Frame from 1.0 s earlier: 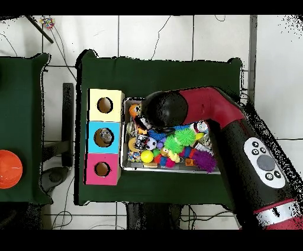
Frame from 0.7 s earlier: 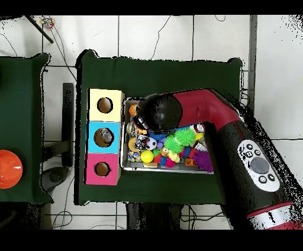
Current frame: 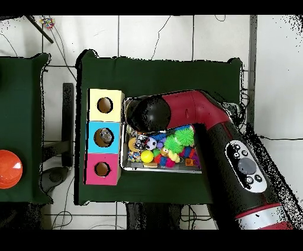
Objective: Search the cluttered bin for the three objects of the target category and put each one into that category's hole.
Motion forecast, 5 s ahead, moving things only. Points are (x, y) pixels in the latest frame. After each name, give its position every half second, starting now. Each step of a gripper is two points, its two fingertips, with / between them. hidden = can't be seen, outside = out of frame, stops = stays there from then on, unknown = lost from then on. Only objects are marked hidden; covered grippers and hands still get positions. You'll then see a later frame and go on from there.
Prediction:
small blue and silver can: hidden hidden hidden hidden (107, 135) (104, 136) (101, 138) (98, 142) stops
gripper: (142, 118)/(147, 114) (140, 118)/(145, 114) (127, 127)/(132, 122) (114, 137)/(119, 132) (110, 140)/(114, 135) (111, 142)/(115, 138) (105, 145)/(110, 141) (102, 147)/(107, 144) stops

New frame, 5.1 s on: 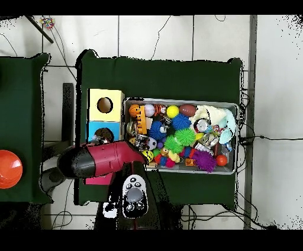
gripper: (102, 146)/(107, 143) (102, 146)/(107, 143) (102, 145)/(107, 143) (102, 145)/(107, 143) (102, 145)/(108, 143) (102, 145)/(108, 143) (102, 145)/(111, 141) (104, 138)/(113, 134) (104, 135)/(114, 132) (111, 126)/(121, 124) (113, 117)/(124, 115)

